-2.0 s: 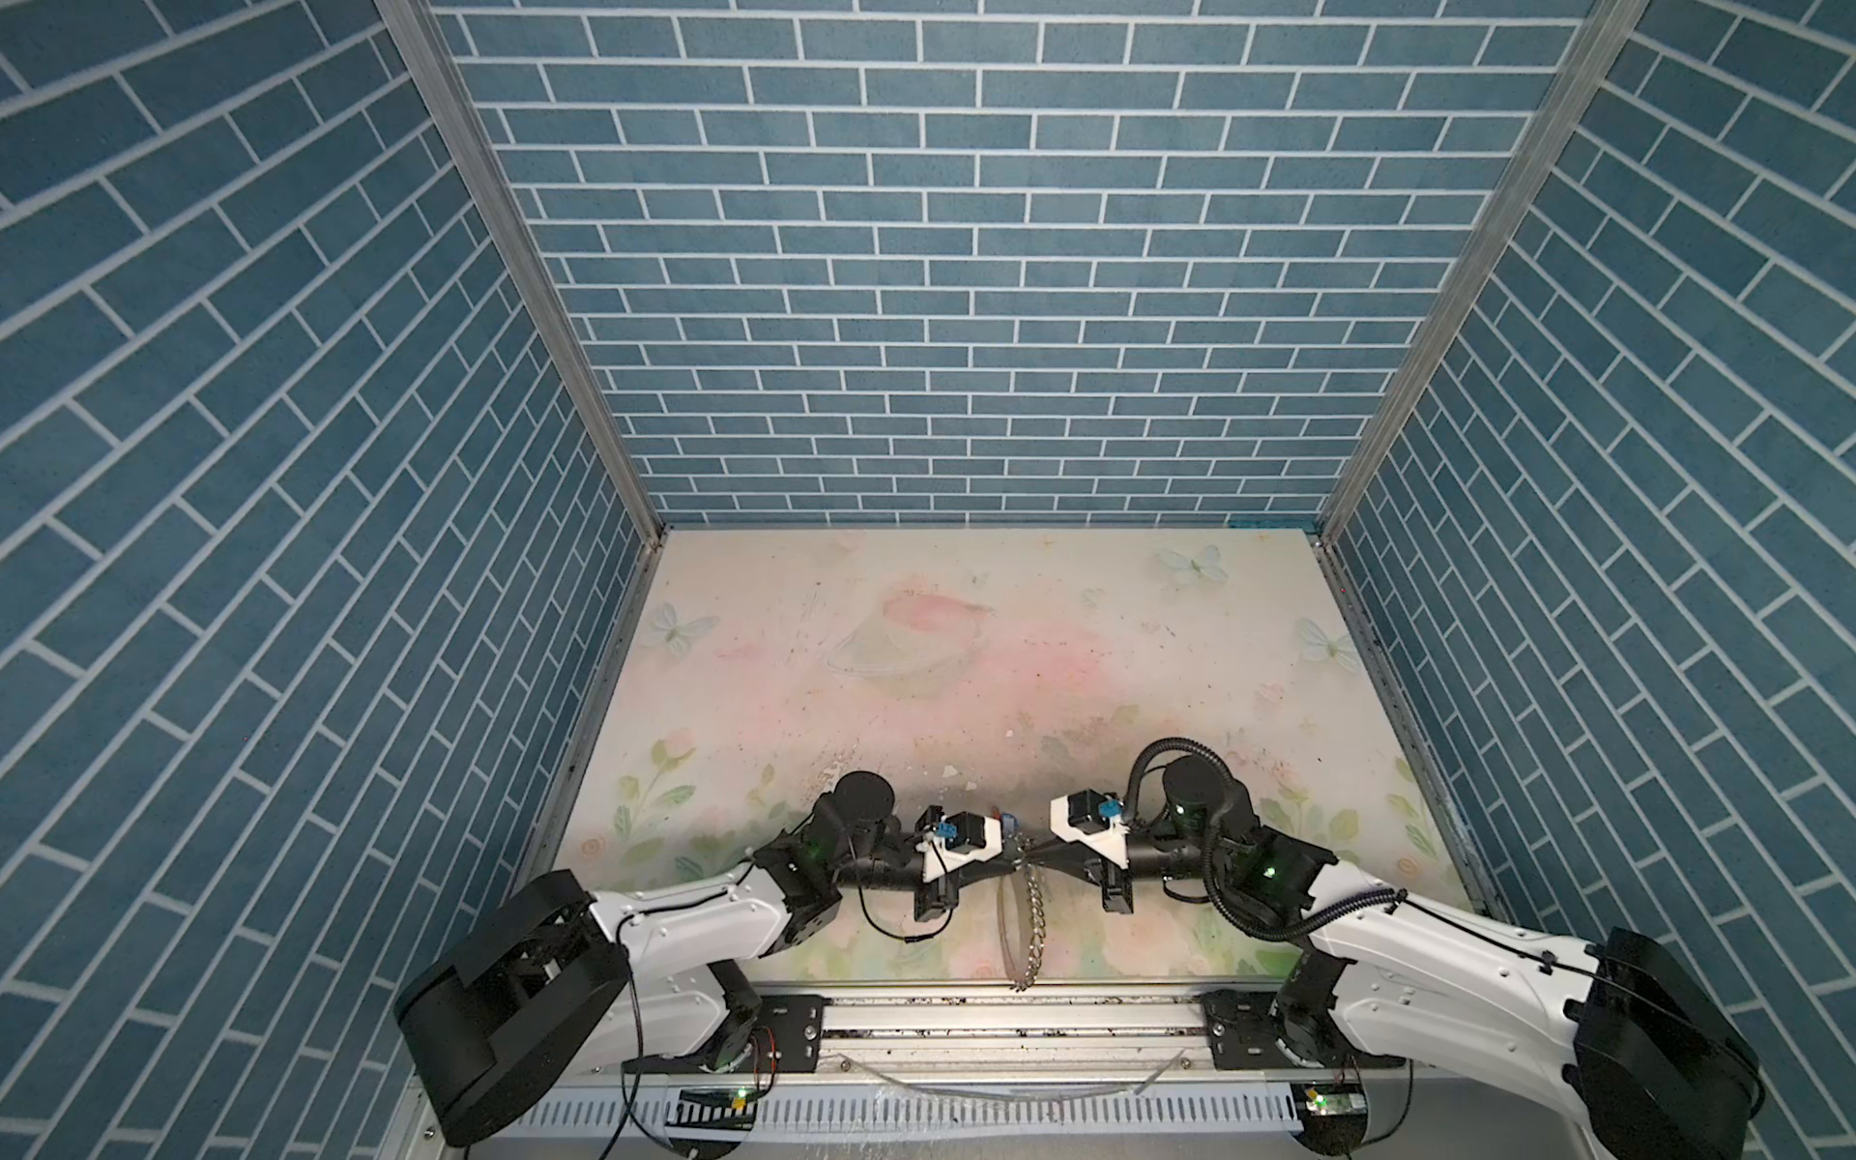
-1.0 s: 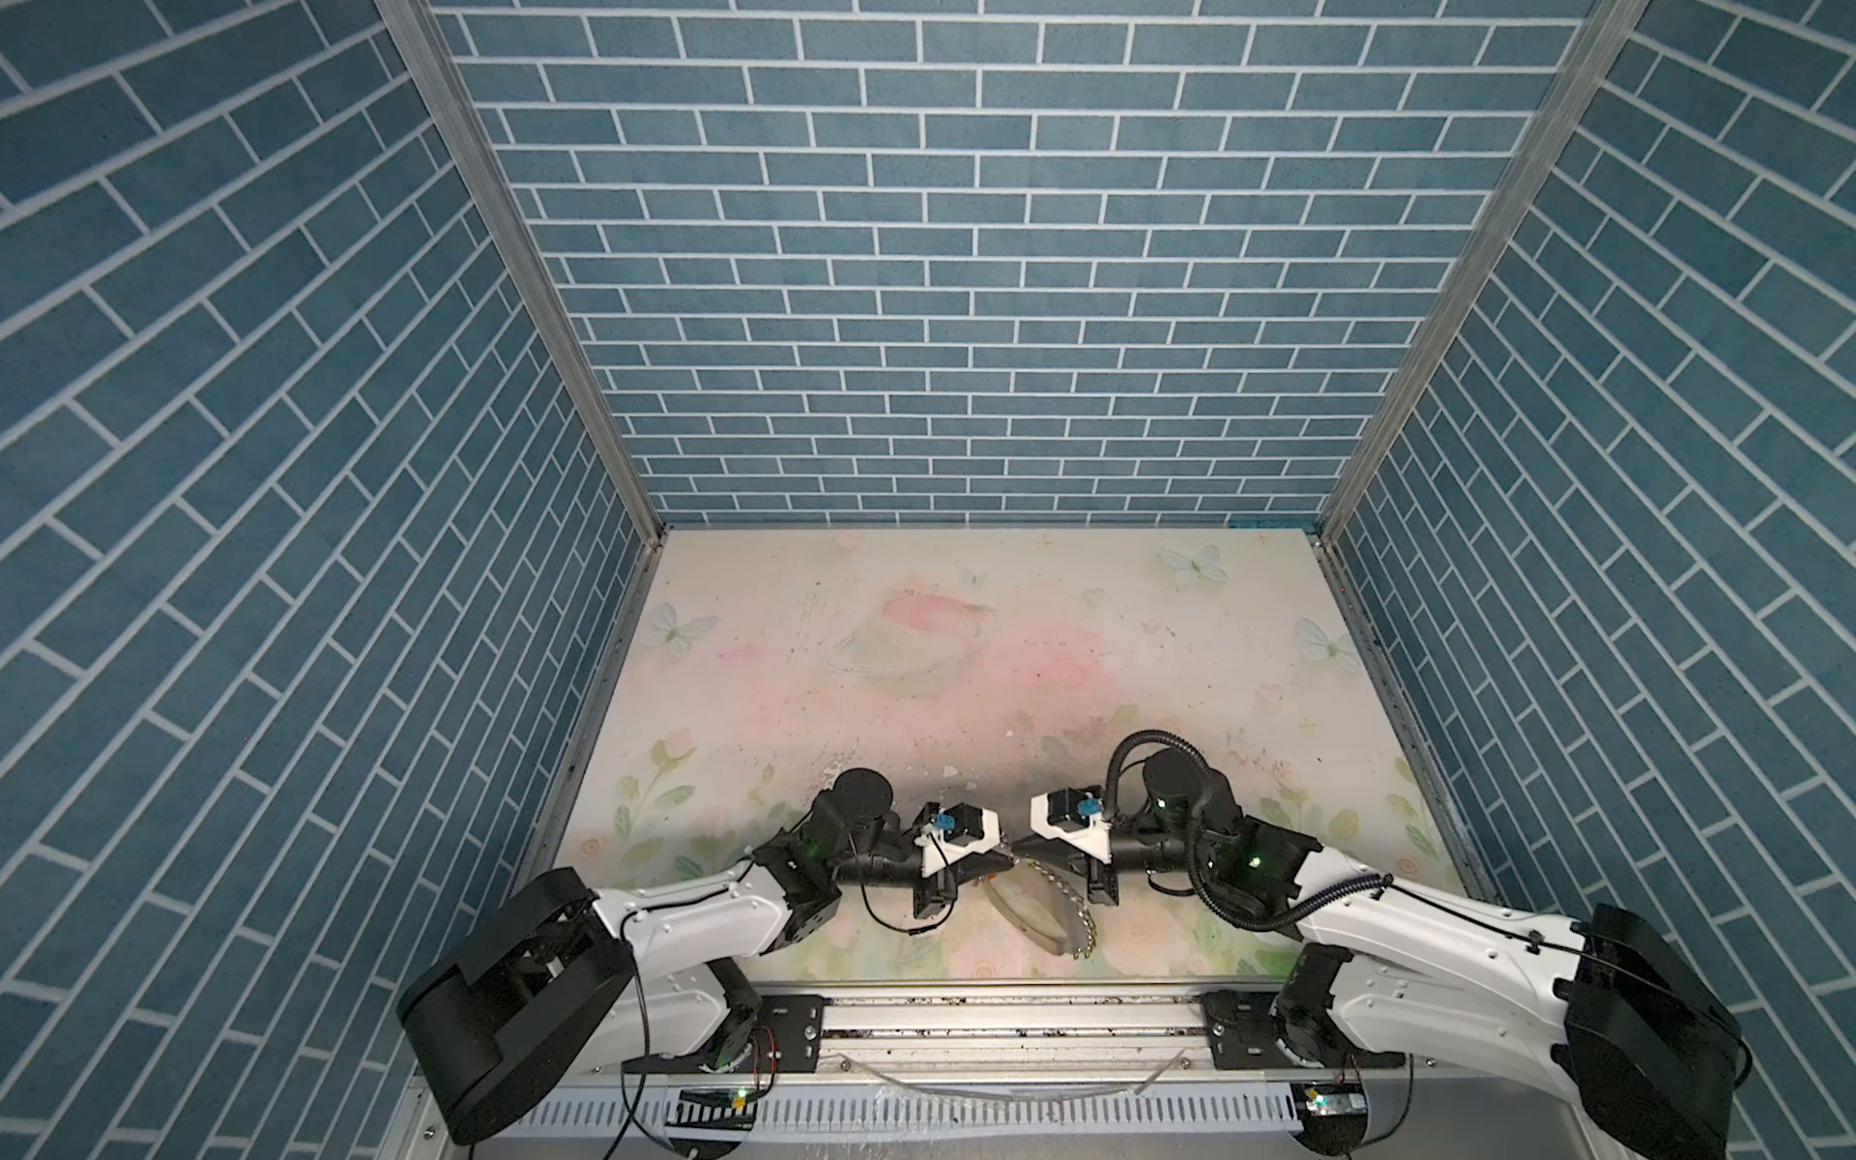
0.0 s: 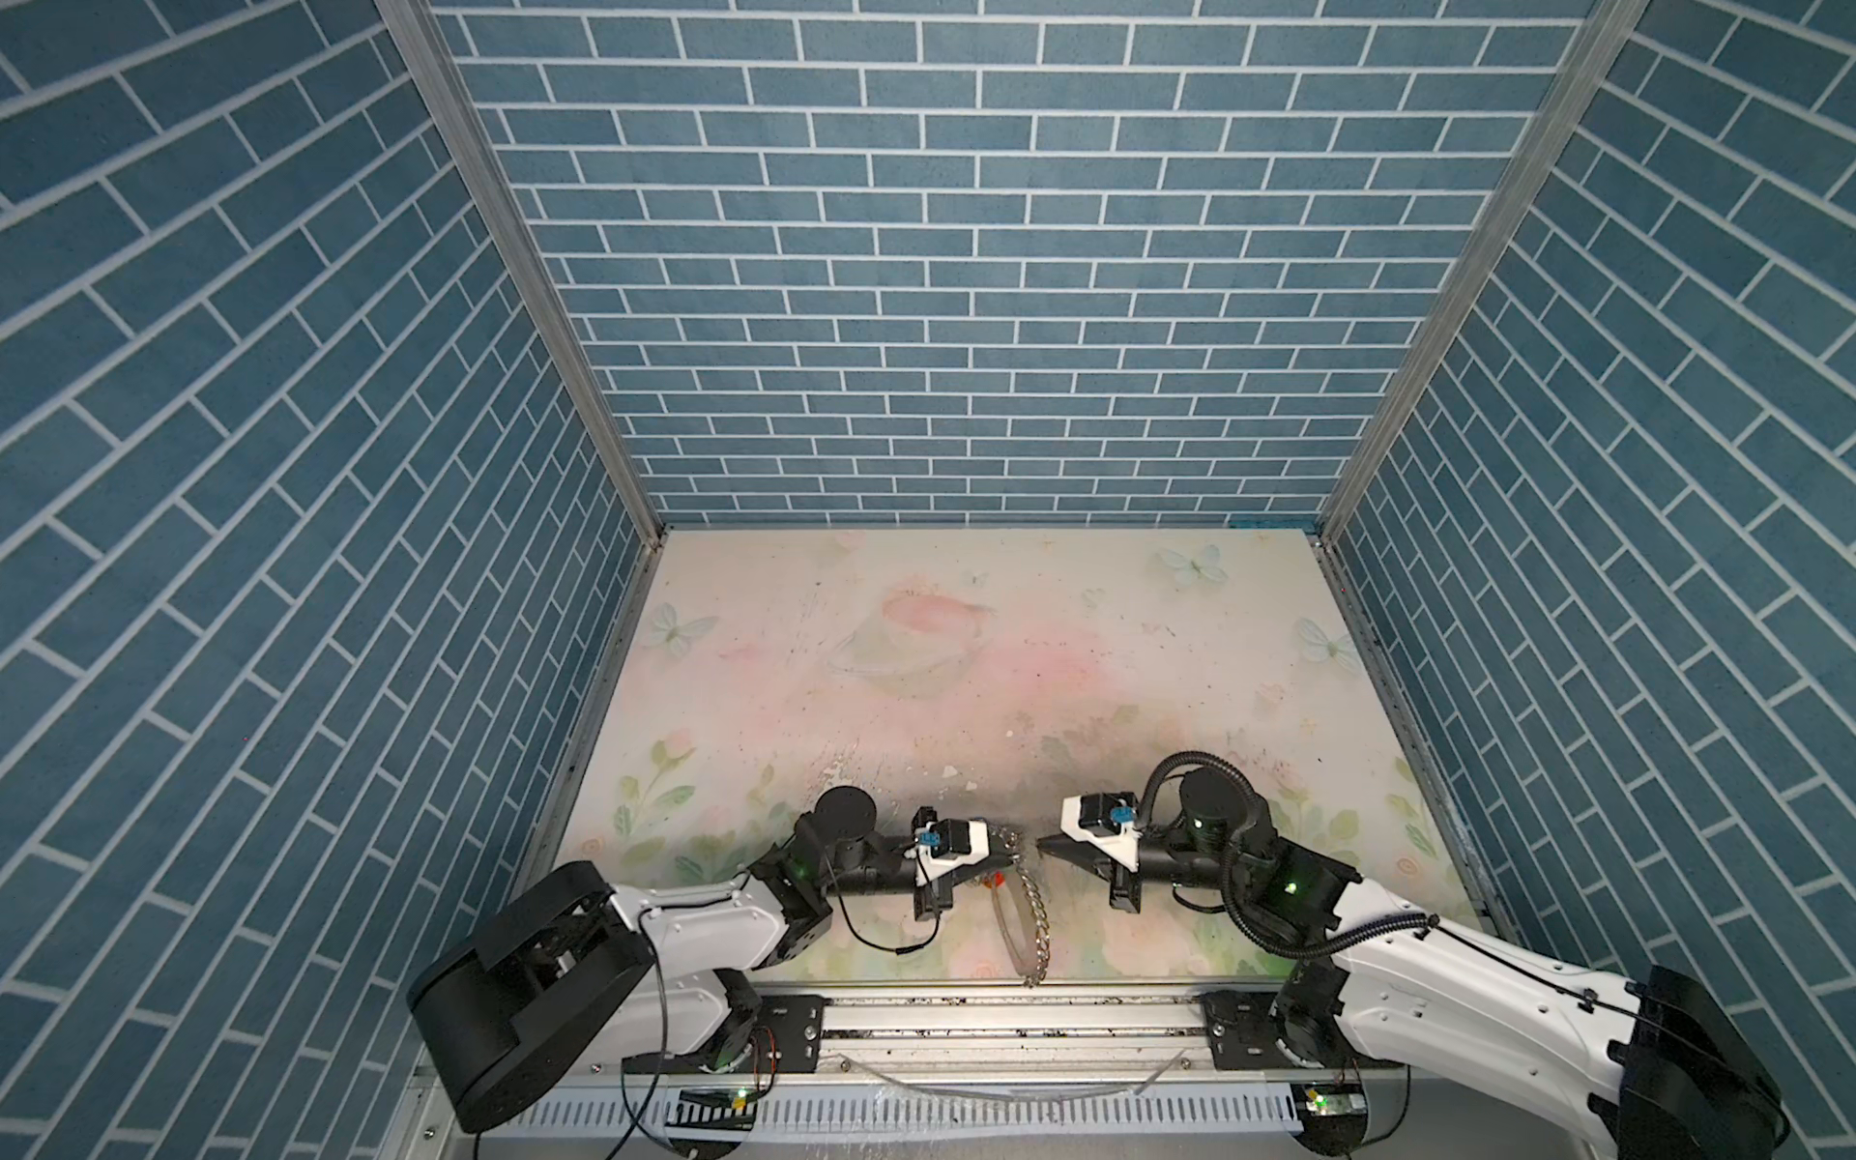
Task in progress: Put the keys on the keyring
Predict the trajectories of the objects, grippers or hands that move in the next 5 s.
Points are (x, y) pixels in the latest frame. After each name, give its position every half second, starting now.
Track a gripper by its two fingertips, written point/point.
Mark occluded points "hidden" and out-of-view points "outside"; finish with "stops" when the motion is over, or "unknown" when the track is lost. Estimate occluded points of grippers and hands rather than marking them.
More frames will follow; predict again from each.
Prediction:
key with red tag: (995, 879) (1007, 870) (1009, 864) hidden hidden hidden hidden hidden hidden (1031, 863) (1020, 866)

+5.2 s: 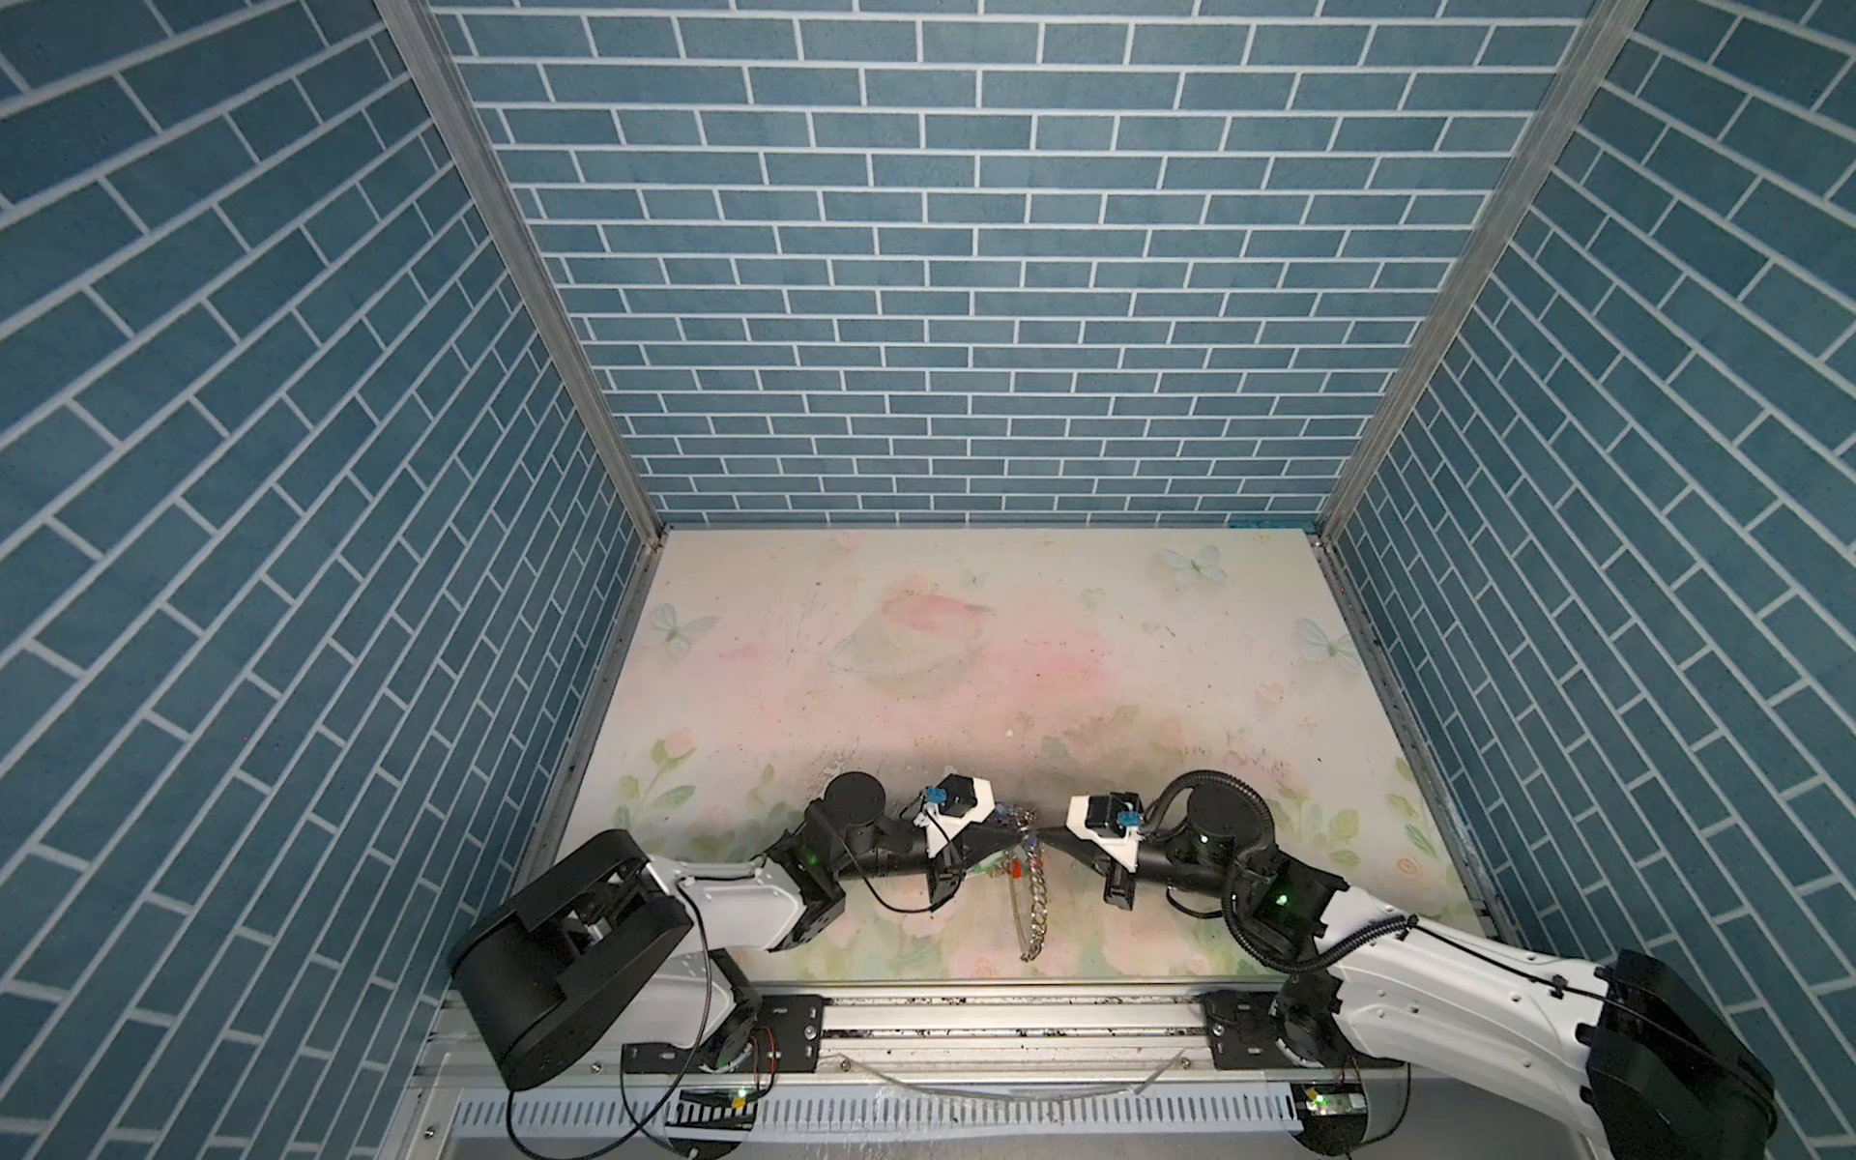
metal keyring plate with rings: (1030, 884) (1027, 882) (1025, 880) (1026, 880) (1029, 881) (1026, 862) (1022, 837) (1031, 844) (1042, 872) (1043, 890) (1041, 893)
key with red tag: (1015, 867) (1023, 863) (1032, 860) (1029, 861) (1017, 866) hidden hidden hidden (1038, 871) (1051, 887) (1053, 890)
key with green tag: (1003, 861) (1001, 861) (999, 861) (998, 861) (998, 861) (1000, 831) (1002, 792) (1002, 813) (1005, 857) (1014, 868) (1018, 870)
robot's left gripper: (1020, 838)/(1020, 839) (1019, 839)/(1019, 840) (1018, 835)/(1018, 836) (1019, 836)/(1019, 837) (1021, 836)/(1022, 837) (1018, 824)/(1018, 825) (1021, 797)/(1022, 798) (1031, 800)/(1032, 800) (1034, 823)/(1035, 824) (1036, 841)/(1036, 842) (1036, 847)/(1036, 847)
robot's right gripper: (1040, 834)/(1040, 834) (1039, 831)/(1039, 831) (1039, 831)/(1039, 831) (1040, 830)/(1040, 829) (1038, 833)/(1038, 833) (1032, 829)/(1032, 829) (1026, 810)/(1028, 805) (1052, 810)/(1062, 788) (1062, 821)/(1067, 806) (1052, 838)/(1055, 826) (1045, 840)/(1046, 837)

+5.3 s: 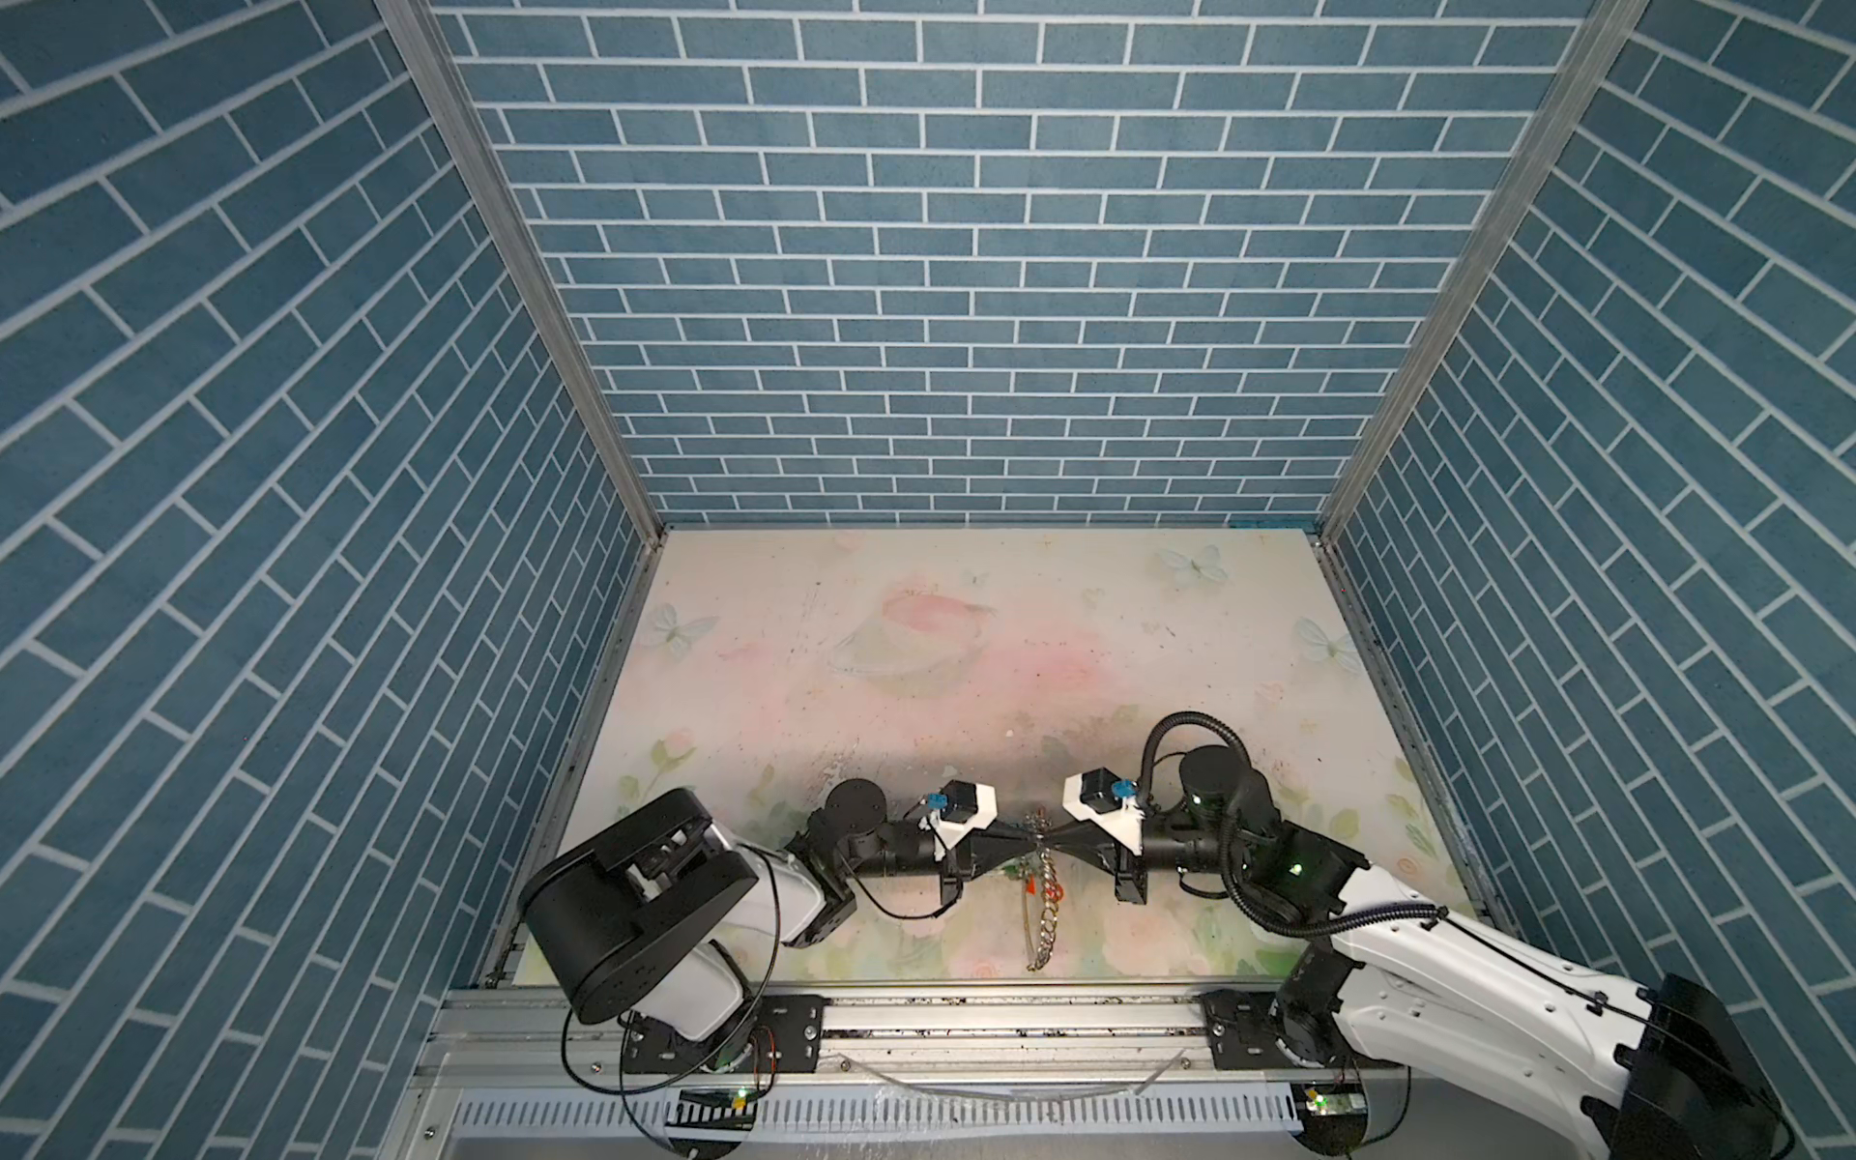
metal keyring plate with rings: (1041, 893) (1032, 884) (1026, 889) (1025, 890) (1026, 888) (1025, 882) (1022, 872) (1025, 870) (1030, 870) (1018, 872) (1002, 866)
key with red tag: (1053, 890) (1053, 887) (1053, 885) (1052, 884) (1051, 882) (1050, 880) (1046, 868) (1040, 864) (1025, 857) (1028, 856) (1011, 848)
robot's left gripper: (1034, 839)/(1035, 846) (1025, 823)/(1028, 841) (1027, 832)/(1029, 845) (1030, 845)/(1031, 850) (1031, 841)/(1031, 842) (1029, 833)/(1029, 834) (1021, 820)/(1021, 821) stops

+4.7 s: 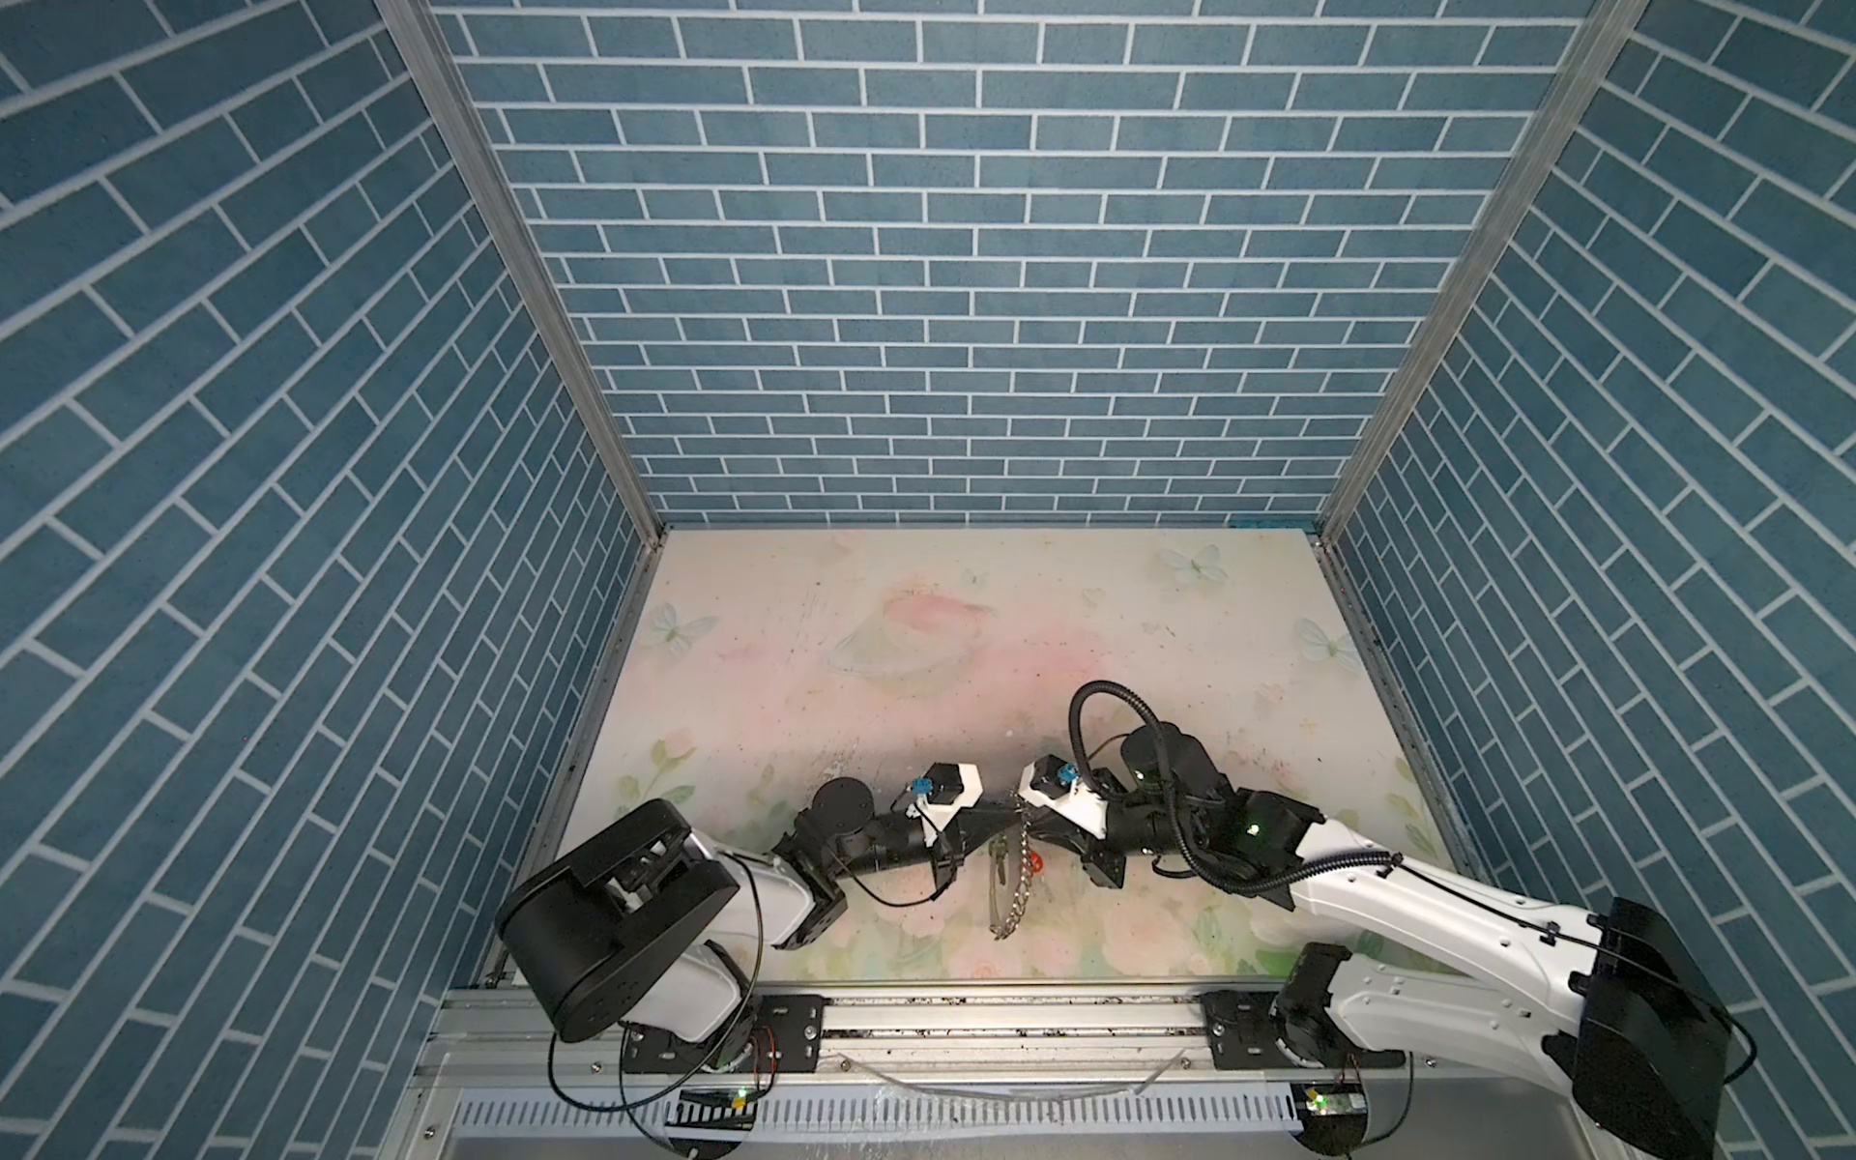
metal keyring plate with rings: (1009, 873) (998, 861) (1032, 876) (1032, 887) (1032, 888) (1032, 892) (1039, 898) (1038, 896) (1030, 891) (1028, 880) (1028, 875)
key with red tag: (1035, 858) (995, 841) (1018, 867) (1015, 871) (1015, 873) (1016, 874) (1022, 880) (1023, 880) (1027, 880) (1029, 876) (1020, 866)

